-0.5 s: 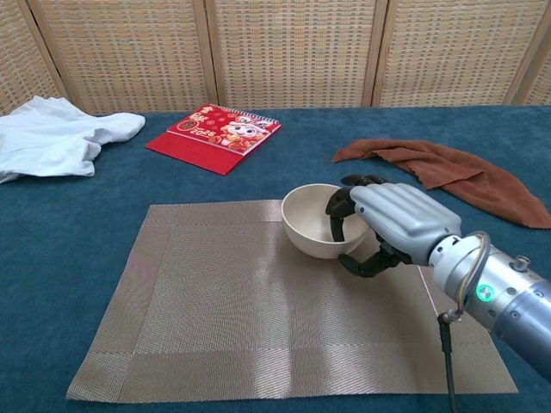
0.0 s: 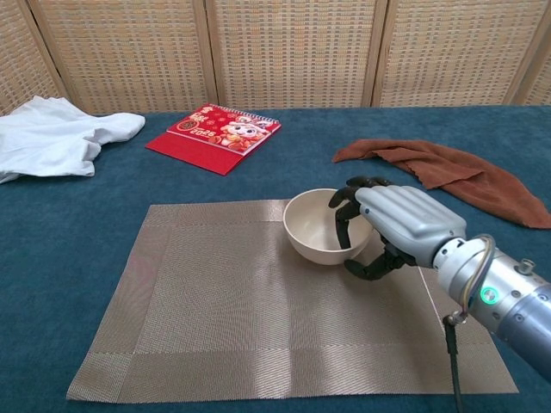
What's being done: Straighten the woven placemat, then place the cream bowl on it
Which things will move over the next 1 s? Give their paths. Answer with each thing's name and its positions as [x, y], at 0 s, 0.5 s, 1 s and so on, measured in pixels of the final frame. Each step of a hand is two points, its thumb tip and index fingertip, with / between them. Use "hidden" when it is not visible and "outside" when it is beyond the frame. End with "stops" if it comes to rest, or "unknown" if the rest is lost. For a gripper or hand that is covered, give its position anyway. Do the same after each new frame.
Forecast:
five-fingered robot hand: [346, 262]/[345, 247] [443, 243]/[418, 186] outside

